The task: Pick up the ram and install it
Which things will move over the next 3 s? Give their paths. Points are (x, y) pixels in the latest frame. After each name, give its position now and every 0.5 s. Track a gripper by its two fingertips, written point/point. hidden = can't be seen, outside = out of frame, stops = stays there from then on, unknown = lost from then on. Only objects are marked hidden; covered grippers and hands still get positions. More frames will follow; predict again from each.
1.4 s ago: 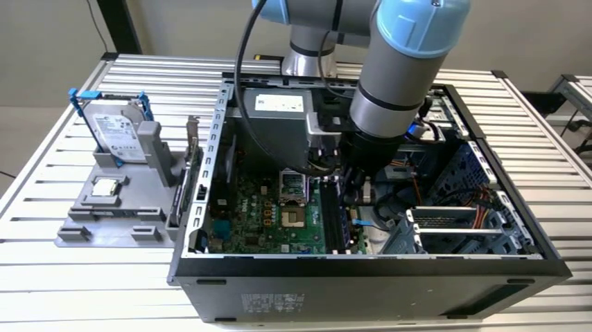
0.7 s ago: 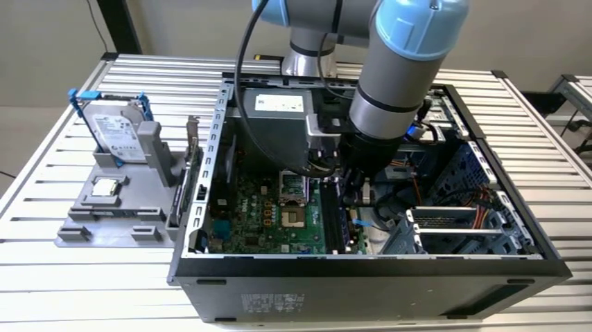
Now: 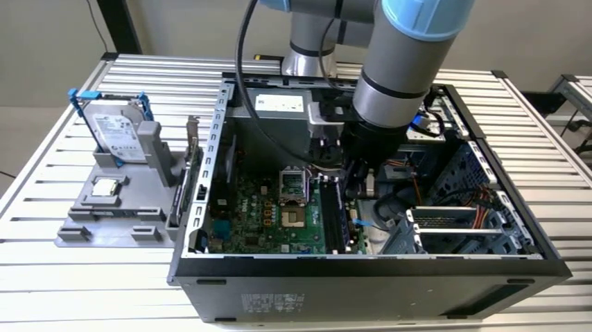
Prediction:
gripper: (347, 199)/(347, 199) (348, 196)/(348, 196) (349, 193)/(349, 193) (350, 189)/(350, 189) (351, 186)/(351, 186) stops

